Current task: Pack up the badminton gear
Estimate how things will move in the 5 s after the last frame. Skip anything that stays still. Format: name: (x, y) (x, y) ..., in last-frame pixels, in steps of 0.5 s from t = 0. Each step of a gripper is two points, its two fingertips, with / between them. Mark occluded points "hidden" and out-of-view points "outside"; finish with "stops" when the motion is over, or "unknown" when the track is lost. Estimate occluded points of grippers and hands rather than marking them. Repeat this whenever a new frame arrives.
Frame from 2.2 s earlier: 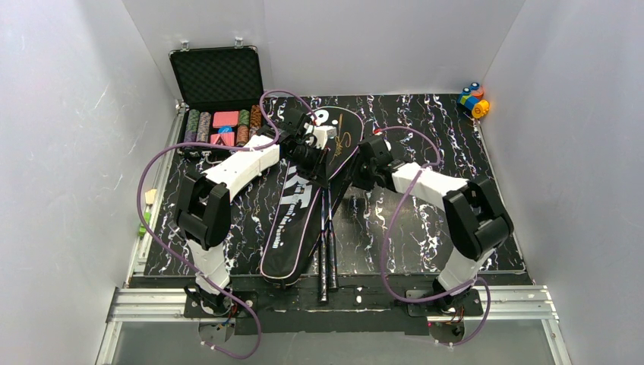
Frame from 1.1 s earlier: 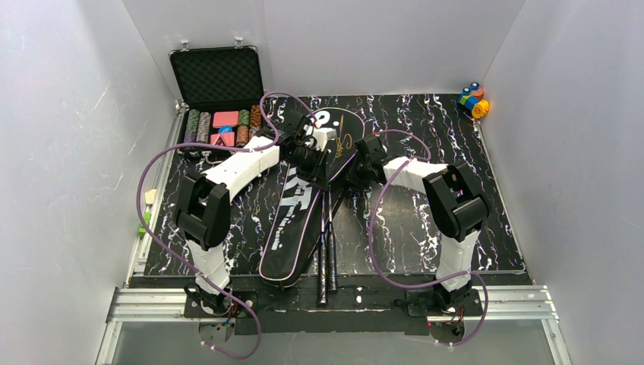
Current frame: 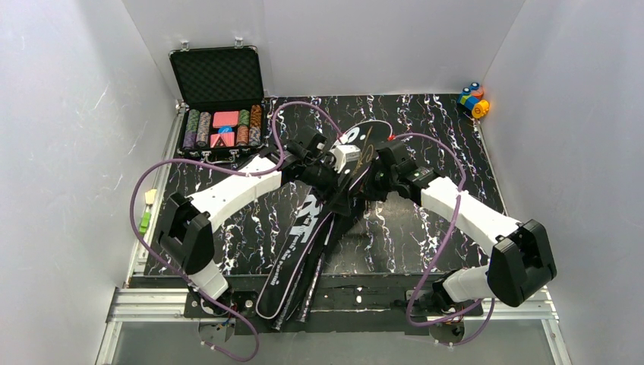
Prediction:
left gripper: (344, 214)/(350, 209) (336, 213)/(343, 208) (325, 213)/(333, 207) (331, 213)/(338, 208) (330, 213)/(337, 208) (324, 212)/(330, 207) stops
right gripper: (361, 190)/(364, 195) (357, 180)/(360, 186) (357, 180)/(360, 186) (356, 180)/(359, 186) (356, 179)/(359, 184) (358, 178)/(361, 184) (366, 174)/(370, 182) (384, 155)/(390, 167) (377, 158)/(383, 168) (369, 161)/(376, 170) (375, 164)/(380, 171)

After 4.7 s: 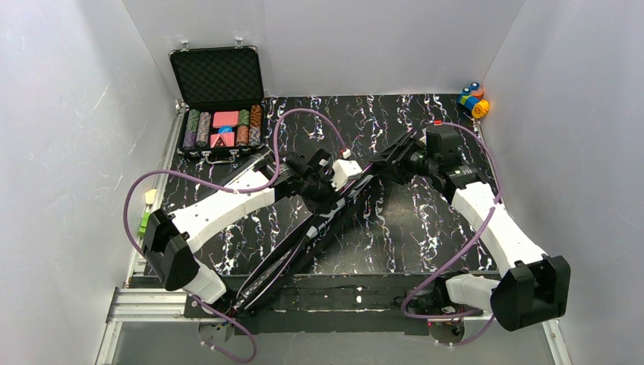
right gripper: (370, 162)/(376, 171) (377, 164)/(382, 170) (379, 167)/(384, 173) (377, 170)/(382, 176) (374, 173)/(380, 179) (368, 174)/(374, 180) (363, 175)/(368, 181) (367, 180)/(372, 186) (373, 179)/(378, 185) stops

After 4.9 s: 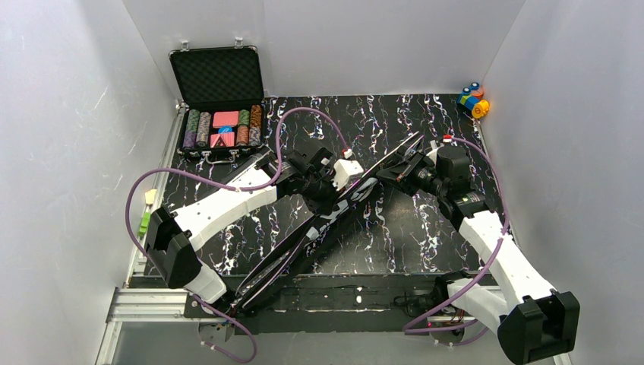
black SPORT racket bag: (328, 218) (327, 218) (326, 217) (328, 206) (329, 194) (331, 186) (333, 188) (335, 189) (349, 195) (363, 203) (361, 209)
black-handled badminton racket: (325, 220) (324, 220) (324, 219) (325, 209) (326, 199) (328, 191) (330, 193) (333, 194) (349, 199) (365, 208) (363, 214)
black-handled badminton racket: (328, 219) (327, 219) (326, 218) (327, 208) (328, 198) (330, 190) (332, 191) (335, 193) (350, 197) (365, 206) (363, 212)
left gripper: (322, 215)/(328, 211) (321, 216)/(327, 212) (321, 215)/(327, 211) (323, 201)/(329, 196) (325, 186)/(331, 181) (327, 175)/(332, 169) (329, 171)/(334, 165) (331, 167)/(336, 162) (321, 159)/(326, 153) (297, 167)/(309, 162) (285, 182)/(302, 178)
right gripper: (376, 174)/(381, 180) (367, 179)/(373, 185) (359, 183)/(365, 189) (357, 183)/(366, 192) (355, 184)/(367, 195) (350, 186)/(363, 198) (336, 194)/(347, 201) (323, 201)/(330, 205) (341, 206)/(348, 206) (361, 213)/(368, 210) (361, 219)/(368, 216)

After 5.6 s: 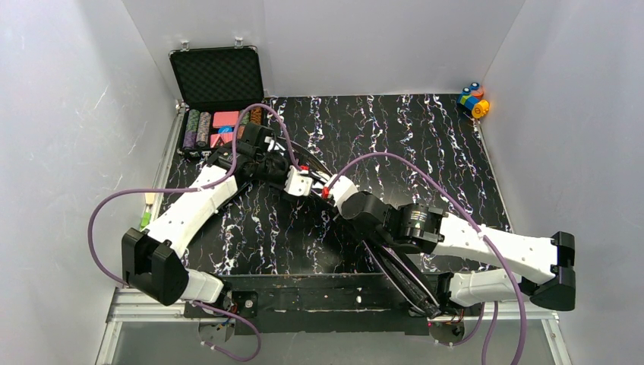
black SPORT racket bag: (351, 214) (351, 214) (351, 214) (345, 206) (329, 180) (310, 183) (309, 201) (310, 205) (311, 208) stops
black-handled badminton racket: (355, 219) (356, 218) (356, 217) (351, 208) (336, 176) (323, 173) (320, 192) (321, 197) hidden hidden hidden
left gripper: (301, 182)/(306, 177) (300, 178)/(305, 173) (299, 173)/(305, 169) (294, 170)/(300, 165) (289, 157)/(295, 154) (291, 165)/(299, 161) (289, 188)/(297, 185) (291, 196)/(299, 193) (295, 201)/(303, 198) (297, 205)/(305, 202) (299, 207)/(307, 204)
right gripper: (355, 225)/(362, 221) (355, 219)/(362, 215) (355, 209)/(362, 208) (368, 181)/(373, 202) (373, 178)/(379, 199) (352, 191)/(364, 206) (338, 190)/(350, 200) (331, 189)/(340, 196) (329, 190)/(337, 196) (331, 192)/(338, 197) (333, 195)/(340, 200)

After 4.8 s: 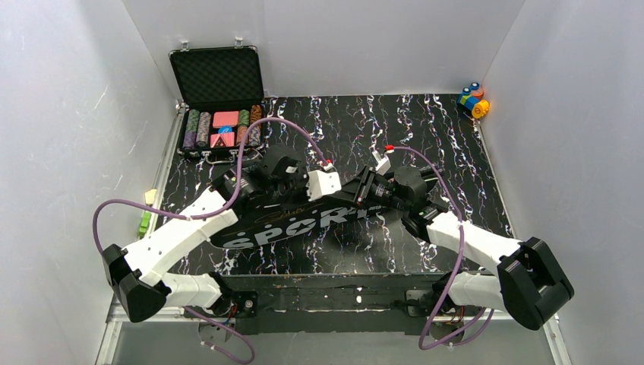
black SPORT racket bag: (312, 211) (314, 211) (320, 215) (327, 217) (331, 219) (325, 220) (318, 223) (320, 226) (320, 229) (312, 230) (303, 230)
left gripper: (298, 207)/(306, 204) (300, 208)/(308, 205) (302, 209)/(310, 206) (302, 211)/(310, 209) (300, 208)/(308, 206) (308, 209)/(316, 206) (319, 211)/(327, 208) (320, 215)/(328, 213) (315, 219)/(323, 217) (310, 221)/(318, 219) (304, 223)/(312, 221)
right gripper: (333, 194)/(340, 199) (334, 197)/(341, 202) (355, 198)/(361, 203) (371, 200)/(377, 204) (381, 198)/(387, 203) (372, 200)/(378, 205) (358, 205)/(365, 210) (356, 209)/(363, 214) (357, 212)/(363, 217) (367, 218)/(373, 224) (378, 225)/(383, 230)

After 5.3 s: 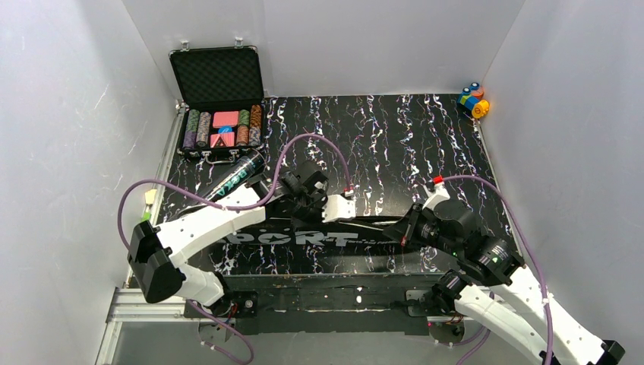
black SPORT racket bag: (298, 231) (298, 228) (311, 225) (312, 224) (312, 224) (302, 225) (299, 228) (308, 225) (312, 223) (310, 216) (306, 209)
black-handled badminton racket: (310, 224) (308, 222) (317, 222) (318, 221) (318, 221) (308, 221) (305, 223) (314, 220) (318, 219) (316, 212) (312, 204)
black-handled badminton racket: (308, 225) (306, 223) (315, 223) (316, 222) (316, 222) (306, 222) (303, 224) (312, 221) (316, 220) (314, 213) (310, 205)
left gripper: (301, 224)/(309, 223) (293, 224)/(301, 223) (282, 229)/(290, 227) (283, 228)/(291, 226) (284, 228)/(292, 226) (281, 228)/(289, 226) (280, 230)/(288, 228) (283, 227)/(291, 225) (284, 225)/(292, 223) (286, 219)/(294, 216) (287, 213)/(295, 210)
right gripper: (384, 230)/(389, 235) (415, 216)/(420, 222) (447, 203)/(452, 210) (442, 202)/(447, 208) (434, 201)/(439, 207) (415, 201)/(420, 207) (408, 208)/(413, 213) (419, 197)/(425, 205) (420, 189)/(428, 200) (391, 190)/(401, 200) (362, 196)/(371, 202)

